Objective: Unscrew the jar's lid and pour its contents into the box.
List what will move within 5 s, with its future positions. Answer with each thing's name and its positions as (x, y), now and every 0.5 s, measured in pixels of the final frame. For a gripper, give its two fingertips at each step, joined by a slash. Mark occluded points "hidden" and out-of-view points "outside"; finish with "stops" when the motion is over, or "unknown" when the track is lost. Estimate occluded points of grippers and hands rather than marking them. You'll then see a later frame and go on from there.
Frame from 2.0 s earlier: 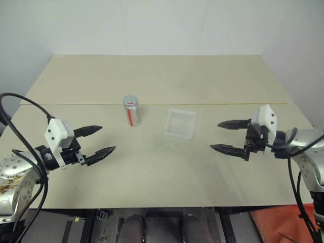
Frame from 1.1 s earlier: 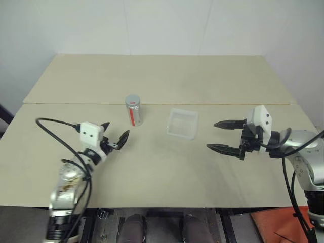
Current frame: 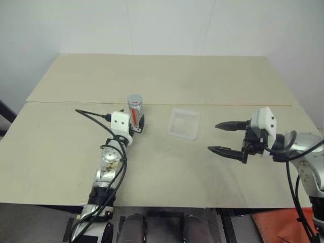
silver jar with red stripe: (136, 111) (136, 111) (136, 111) (142, 115) (148, 119) (159, 122) (162, 123) (162, 123) (164, 126) (164, 138) (161, 138)
grey lid with red arrow: (135, 100) (135, 100) (135, 100) (141, 102) (145, 104) (158, 107) (162, 108) (162, 108) (164, 112) (164, 125) (160, 124)
left gripper: (124, 109)/(144, 114) (127, 108)/(148, 111) (128, 106)/(148, 108) (141, 110)/(151, 116) (153, 114)/(159, 126) (163, 116)/(168, 130) (166, 118)/(171, 132) (167, 118)/(172, 132) (169, 121)/(173, 136) (170, 134)/(171, 150) (167, 134)/(169, 150)
right gripper: (215, 127)/(208, 148) (215, 127)/(208, 148) (215, 128)/(208, 149) (198, 110)/(190, 133) (178, 89)/(168, 112) (159, 92)/(149, 113) (155, 95)/(146, 114) (155, 100)/(149, 116) (155, 104)/(153, 122) (149, 118)/(157, 140) (144, 117)/(153, 144)

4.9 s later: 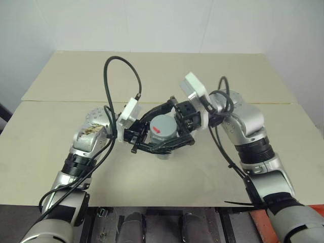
silver jar with red stripe: (164, 140) (151, 130) (153, 117) (153, 113) (150, 115) (147, 118) (147, 118) (151, 118) (153, 118) (152, 118) (148, 118)
grey lid with red arrow: (163, 127) (149, 115) (151, 103) (151, 99) (149, 101) (146, 103) (146, 104) (150, 104) (152, 104) (151, 103) (147, 103)
left gripper: (170, 136)/(171, 152) (156, 124)/(160, 138) (156, 112)/(163, 123) (156, 108)/(163, 118) (154, 110)/(160, 120) (151, 111)/(158, 122) (152, 113)/(158, 124) (155, 113)/(162, 124) (157, 113)/(164, 123) (156, 112)/(163, 123) (153, 112)/(159, 123)
right gripper: (139, 121)/(151, 149) (165, 100)/(163, 125) (162, 88)/(149, 108) (159, 86)/(142, 104) (160, 89)/(144, 109) (161, 93)/(146, 113) (163, 91)/(147, 111) (155, 89)/(140, 110) (151, 88)/(136, 108) (154, 88)/(139, 109) (161, 90)/(146, 109)

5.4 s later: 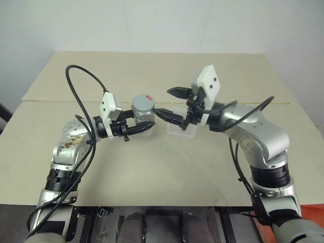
silver jar with red stripe: (145, 117) (145, 117) (150, 116) (155, 113) (155, 114) (153, 114) (150, 115) (150, 115) (150, 116) (153, 116) (154, 116)
grey lid with red arrow: (143, 103) (144, 103) (149, 101) (154, 100) (154, 99) (152, 100) (150, 100) (149, 101) (150, 101) (152, 101) (153, 102)
left gripper: (150, 112)/(155, 123) (150, 112)/(156, 123) (154, 110)/(161, 121) (158, 108)/(166, 118) (158, 108)/(165, 119) (156, 109)/(163, 120) (154, 109)/(160, 120) (154, 110)/(160, 121) (154, 110)/(161, 121) (157, 110)/(164, 121) (158, 111)/(165, 122)
right gripper: (167, 91)/(152, 110) (174, 91)/(160, 110) (165, 85)/(150, 105) (153, 83)/(137, 102) (155, 86)/(140, 105) (159, 89)/(144, 108) (167, 90)/(152, 109) (173, 93)/(159, 111) (172, 92)/(159, 112) (161, 90)/(148, 109) (154, 91)/(143, 107)

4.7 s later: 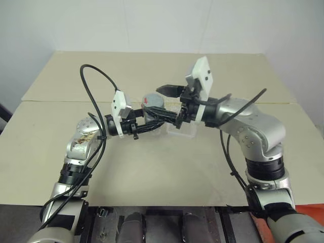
silver jar with red stripe: (154, 116) (154, 116) (154, 119) (152, 124) (148, 127) (144, 112) (143, 110) (150, 102) (165, 92) (183, 88) (174, 88)
grey lid with red arrow: (153, 102) (153, 102) (153, 103) (157, 103) (182, 95) (219, 122) (222, 126) (226, 127) stops
left gripper: (158, 111)/(165, 121) (158, 111)/(165, 123) (158, 114)/(164, 125) (156, 119)/(162, 132) (153, 123)/(158, 135) (149, 108)/(155, 119) (147, 106)/(154, 116) (154, 98)/(160, 106) (170, 90)/(176, 92) (189, 86)/(193, 85) (176, 86)/(182, 89)
right gripper: (156, 90)/(143, 108) (153, 92)/(143, 107) (152, 94)/(142, 109) (155, 94)/(147, 108) (180, 86)/(171, 100) (221, 111)/(209, 119) (224, 115)/(211, 124) (227, 113)/(210, 122) (220, 111)/(206, 122) (216, 108)/(205, 120) (215, 108)/(203, 120)

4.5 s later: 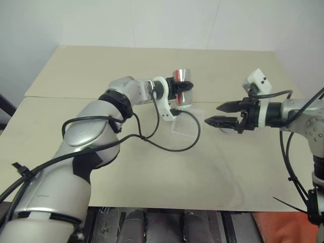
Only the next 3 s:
silver jar with red stripe: (183, 88) (174, 88) (165, 88) (154, 95) (142, 110) (143, 115) (142, 116)
left gripper: (189, 86)/(193, 85) (176, 86)/(182, 89) (163, 86)/(171, 92) (148, 92)/(159, 99) (137, 105)/(151, 110) (138, 112)/(153, 117) (133, 120)/(148, 131)
right gripper: (216, 108)/(205, 120) (215, 108)/(203, 120) (213, 107)/(202, 119) (212, 104)/(201, 117) (212, 104)/(201, 119) stops

